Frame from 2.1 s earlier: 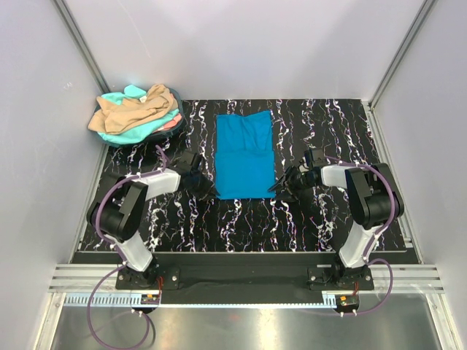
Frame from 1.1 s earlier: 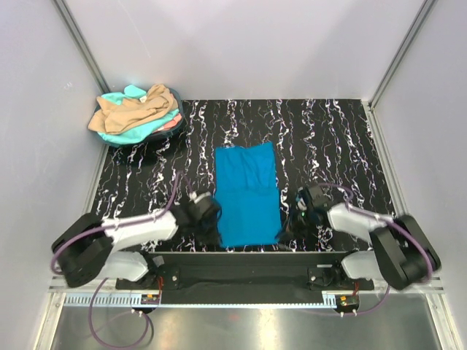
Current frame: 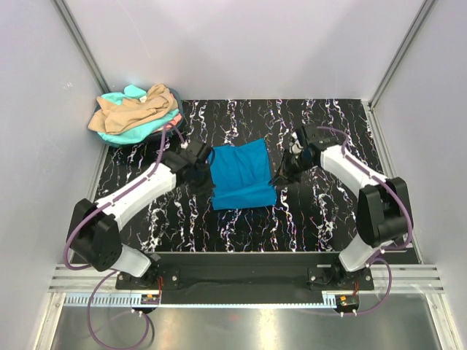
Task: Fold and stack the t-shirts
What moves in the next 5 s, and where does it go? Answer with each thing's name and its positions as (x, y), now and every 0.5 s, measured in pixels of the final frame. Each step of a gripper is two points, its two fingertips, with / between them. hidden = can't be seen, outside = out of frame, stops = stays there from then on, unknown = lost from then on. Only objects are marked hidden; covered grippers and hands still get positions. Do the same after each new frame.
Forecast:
blue t-shirt: (242, 176) (239, 168) (237, 158) (239, 155) (239, 156) (240, 163) (240, 195) (239, 216) (239, 217) (238, 206) (235, 201)
left gripper: (212, 192)/(215, 189) (205, 167)/(207, 165) (205, 149)/(207, 147) (209, 144)/(211, 141) (209, 150)/(212, 148) (212, 192)/(214, 190) (210, 242)/(213, 239) (211, 264)/(214, 261) (212, 257)/(214, 254) (209, 229)/(211, 226) (203, 210)/(205, 207)
right gripper: (269, 182)/(272, 185) (264, 157)/(267, 160) (262, 142)/(265, 144) (263, 139)/(266, 142) (264, 144)/(267, 147) (269, 176)/(272, 179) (272, 229)/(275, 232) (273, 253)/(276, 256) (271, 245)/(274, 248) (266, 213)/(269, 215) (260, 199)/(263, 201)

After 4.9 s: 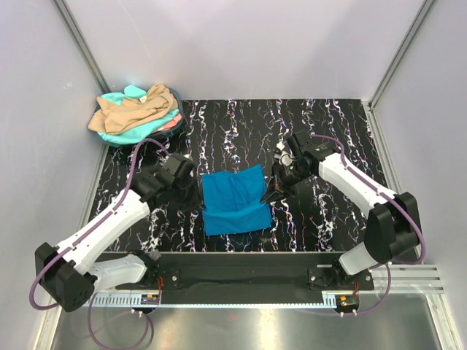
blue t-shirt: (235, 201) (235, 198) (235, 195) (233, 181) (234, 176) stops
left gripper: (203, 211)/(205, 208) (201, 203)/(203, 200) (200, 186)/(202, 183) (200, 167)/(202, 164) (200, 156)/(204, 152) (202, 154)/(208, 149) (215, 169)/(220, 166) (215, 170)/(220, 167) (206, 157)/(212, 153) stops
right gripper: (260, 201)/(263, 203) (260, 188)/(263, 190) (255, 171)/(258, 173) (253, 155)/(255, 157) (259, 146)/(265, 150) (261, 140)/(271, 145) (250, 148)/(258, 151) (259, 145)/(267, 152) (260, 145)/(268, 152) (258, 145)/(265, 151) (257, 147)/(263, 152)

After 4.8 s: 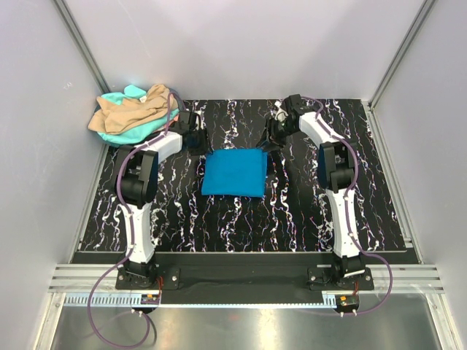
blue t-shirt: (234, 172) (234, 172) (235, 169) (239, 165) (245, 163) (249, 161) (248, 162) (247, 163) (247, 163) (251, 161) (289, 147)
left gripper: (207, 155)/(212, 152) (207, 153)/(210, 151) (209, 143)/(211, 140) (215, 140)/(217, 137) (210, 138)/(216, 135) (222, 156)/(230, 154) (224, 165)/(230, 163) (223, 162)/(230, 160) (211, 170)/(220, 166) (202, 180)/(212, 175) (200, 191)/(211, 187)
right gripper: (256, 147)/(263, 152) (257, 149)/(261, 152) (261, 149)/(264, 151) (268, 149)/(271, 151) (277, 147)/(280, 149) (276, 147)/(281, 150) (271, 152)/(277, 156) (275, 146)/(285, 157) (271, 145)/(283, 154) (274, 144)/(280, 147) (313, 131)/(317, 133)

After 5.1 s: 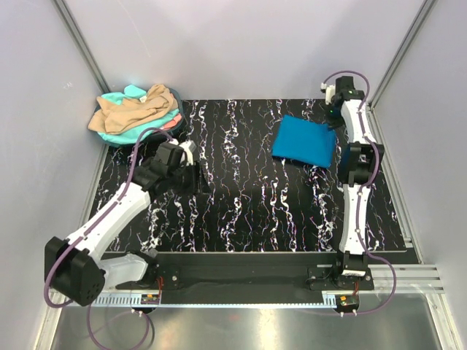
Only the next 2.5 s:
blue t-shirt: (304, 141) (330, 126) (340, 119) stops
left gripper: (201, 194)/(211, 191) (199, 202)/(207, 199) (195, 204)/(203, 202) (193, 199)/(202, 196) (201, 188)/(213, 183) (208, 214)/(221, 207)
right gripper: (328, 126)/(332, 128) (339, 114)/(343, 117) (339, 118)/(346, 121) (327, 99)/(365, 101) (285, 114)/(303, 118) (296, 168)/(310, 184)

